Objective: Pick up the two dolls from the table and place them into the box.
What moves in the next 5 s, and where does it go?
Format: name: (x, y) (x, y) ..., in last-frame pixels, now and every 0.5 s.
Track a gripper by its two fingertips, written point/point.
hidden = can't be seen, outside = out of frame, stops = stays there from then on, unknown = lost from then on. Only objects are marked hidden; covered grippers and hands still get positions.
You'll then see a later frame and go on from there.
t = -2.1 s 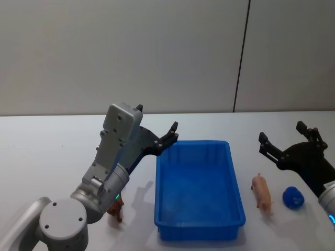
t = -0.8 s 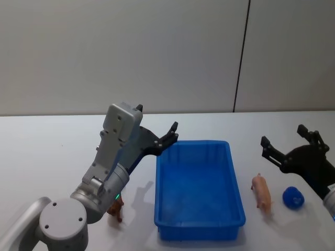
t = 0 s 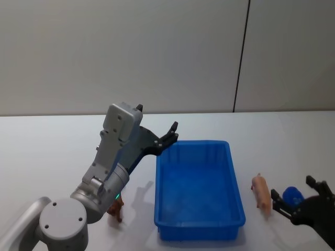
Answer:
small blue toy: (293, 198) (293, 198) (293, 198) (293, 198) (293, 198) (294, 198) (296, 195) (290, 183) (275, 162) (240, 161) (210, 185)
robot's right gripper: (273, 193)/(306, 180) (278, 209)/(310, 197) (284, 210)/(316, 200) (283, 210)/(314, 201) (278, 207)/(309, 199) (280, 203)/(309, 197) (286, 199)/(302, 196) (286, 186)/(299, 183) (270, 164)/(280, 160) (234, 164)/(241, 160) (196, 184)/(207, 176)

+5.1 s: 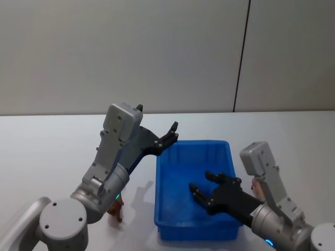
small blue toy: (204, 191) (196, 199) (187, 208) (179, 216) stops
pink toy pig: (261, 194) (261, 194) (261, 194) (261, 194) (261, 194) (261, 194) (261, 194) (262, 183) (256, 159) (229, 156) (207, 173)
robot's right gripper: (193, 187)/(206, 177) (189, 192)/(214, 174) (210, 193)/(238, 176) (237, 197)/(267, 183) (251, 200)/(281, 189) (251, 205)/(281, 195) (254, 204)/(272, 198) (261, 196)/(271, 193) (259, 171)/(269, 167) (232, 165)/(241, 160) (206, 181)/(222, 170)

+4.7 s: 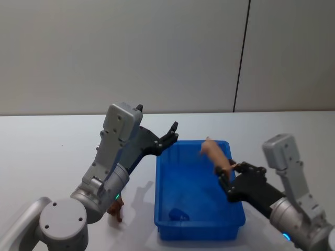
pink toy pig: (217, 157) (201, 184) (191, 200) stops
brown toy lion: (115, 202) (115, 202) (115, 202) (115, 202) (115, 202) (115, 202) (115, 202) (115, 202) (115, 201) (116, 197) (121, 177)
robot's left gripper: (141, 106)/(174, 122) (141, 106)/(174, 122) (141, 106)/(174, 122) (140, 106)/(173, 123) (118, 119)/(152, 134) (97, 153)/(132, 165) (93, 181)/(128, 192) (95, 189)/(128, 201) (104, 189)/(127, 198) (109, 195)/(122, 201) (110, 194)/(123, 200)
robot's right gripper: (220, 171)/(229, 165) (203, 184)/(224, 169) (222, 186)/(251, 168) (242, 192)/(272, 175) (248, 194)/(279, 177) (250, 194)/(281, 178) stops

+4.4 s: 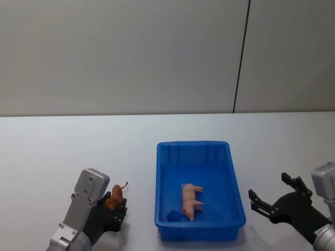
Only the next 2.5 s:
pink toy pig: (191, 200) (191, 200) (191, 200) (193, 201) (201, 204) (210, 207)
brown toy lion: (115, 201) (120, 181) (125, 162) (135, 149) (158, 162) (182, 176)
robot's left gripper: (109, 194)/(122, 200) (110, 196)/(123, 201) (114, 173)/(126, 179) (130, 131)/(143, 139) (152, 126)/(165, 134) (165, 137)/(184, 149)

